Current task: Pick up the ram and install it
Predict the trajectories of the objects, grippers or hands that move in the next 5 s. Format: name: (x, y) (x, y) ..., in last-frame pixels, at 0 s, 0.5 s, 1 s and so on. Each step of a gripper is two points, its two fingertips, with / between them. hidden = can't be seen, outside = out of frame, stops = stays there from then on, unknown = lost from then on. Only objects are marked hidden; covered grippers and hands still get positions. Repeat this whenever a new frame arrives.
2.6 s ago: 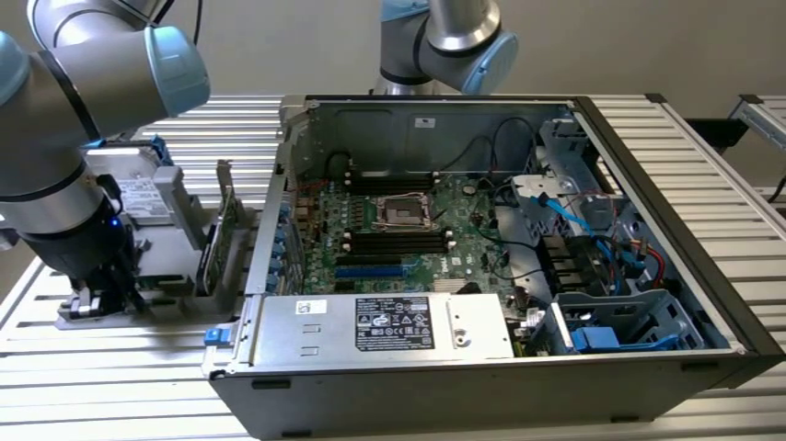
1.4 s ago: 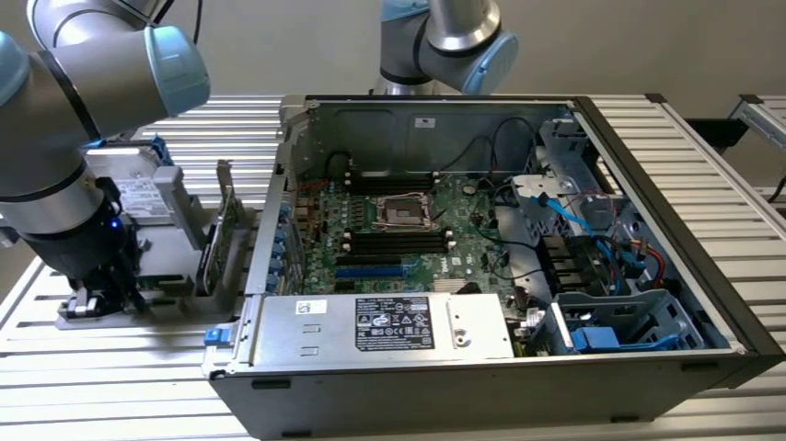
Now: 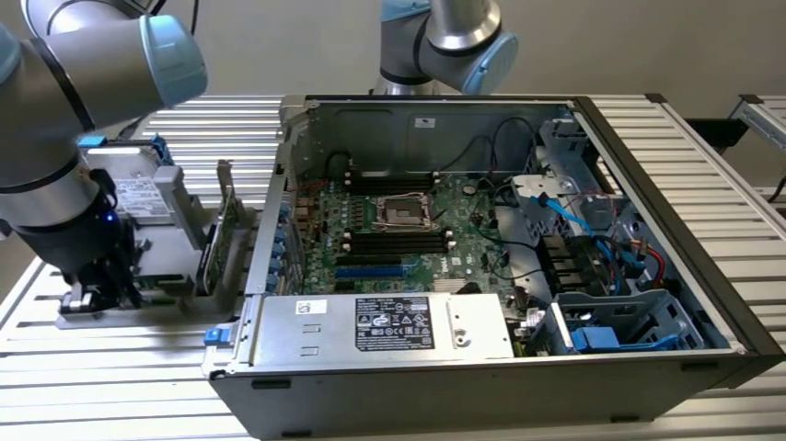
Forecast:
green RAM stick: (119, 301) (116, 299) (114, 296) (109, 289) (104, 281) (99, 272) (96, 261) (95, 249) (95, 235) (96, 221) (102, 209)
gripper: (129, 303)/(128, 306) (127, 300)/(126, 303) (126, 297)/(124, 300) (123, 293)/(122, 296) (118, 285)/(117, 288) (111, 274)/(110, 276) (106, 261)/(105, 263) (107, 248)/(106, 251) (108, 235)/(107, 238) (110, 221)/(109, 224) (113, 206)/(111, 209)

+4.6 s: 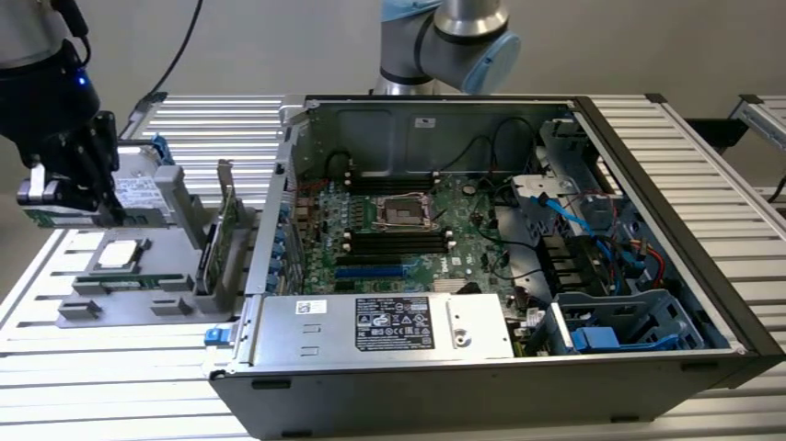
green RAM stick: (96, 218) (103, 207) (110, 196) (117, 185) (129, 176) (149, 172) (172, 169) (193, 167) (214, 164) (234, 162) (255, 159)
gripper: (110, 218)/(109, 221) (114, 204)/(112, 206) (120, 191)/(119, 194) (132, 183)/(131, 185) (145, 175)/(144, 178) (166, 172)/(164, 174) (187, 169)/(186, 171) (208, 166)/(207, 169) (229, 164)/(229, 166) (250, 162)/(250, 164) (271, 160)/(271, 162)

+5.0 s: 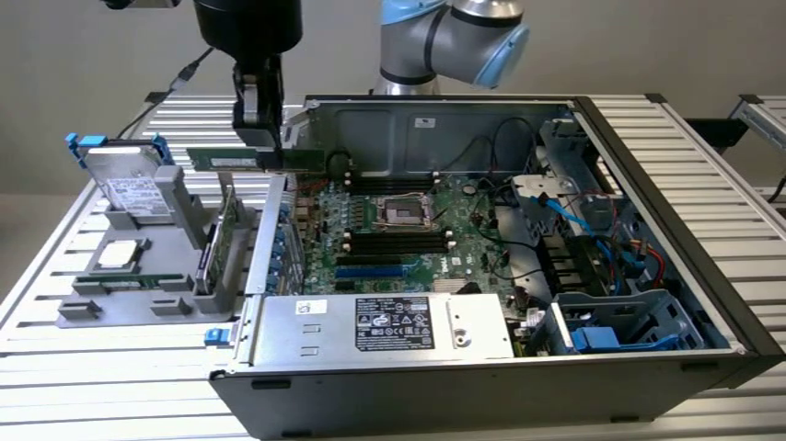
green RAM stick: (255, 159) (277, 157) (299, 155) (323, 153) (346, 152) (363, 152) (373, 156) (382, 159) (391, 163) (398, 166) (397, 170)
gripper: (271, 160)/(271, 162) (292, 158)/(292, 160) (313, 155)/(313, 158) (334, 153)/(334, 155) (355, 151)/(355, 153) (394, 149)/(394, 151) (410, 151)/(411, 153) (410, 156)/(410, 158) (409, 162)/(409, 164) (408, 166)/(408, 168) (407, 169)/(408, 171)

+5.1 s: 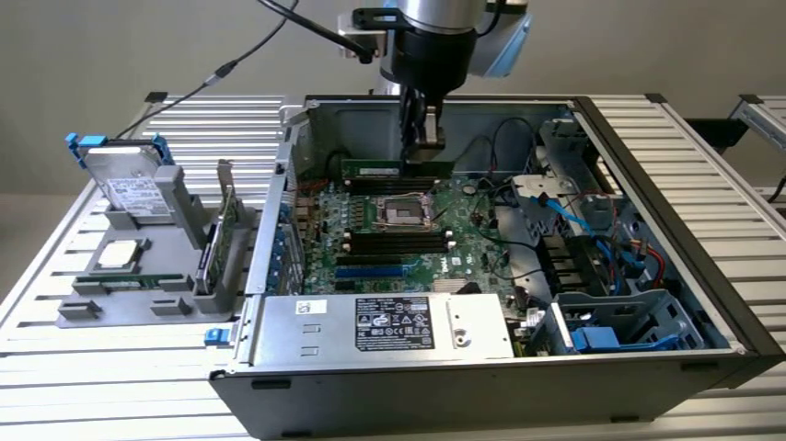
green RAM stick: (397, 170) (398, 173) (399, 177) (400, 183) (400, 184) (400, 186) (400, 188) (400, 191) (400, 193) (400, 196) (400, 202)
gripper: (407, 169)/(408, 171) (407, 172)/(407, 174) (408, 177)/(409, 179) (410, 182)/(410, 184) (410, 187)/(411, 189) (409, 187)/(410, 190) (408, 187)/(409, 190) (408, 187)/(409, 190) (410, 190)/(410, 192) (410, 195)/(410, 197) (409, 201)/(410, 203)

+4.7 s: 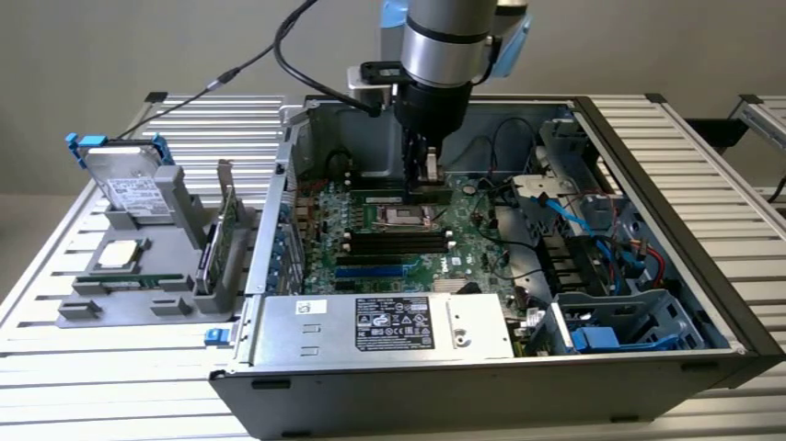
green RAM stick: (400, 198) (400, 204) (400, 210) (400, 218) (400, 226) (400, 230) (399, 232) (398, 236) stops
gripper: (410, 197)/(410, 199) (409, 203)/(410, 205) (409, 209)/(410, 211) (409, 217)/(410, 219) (409, 225)/(410, 227) (409, 230)/(409, 232) (408, 231)/(409, 234) (409, 234)/(409, 236) stops

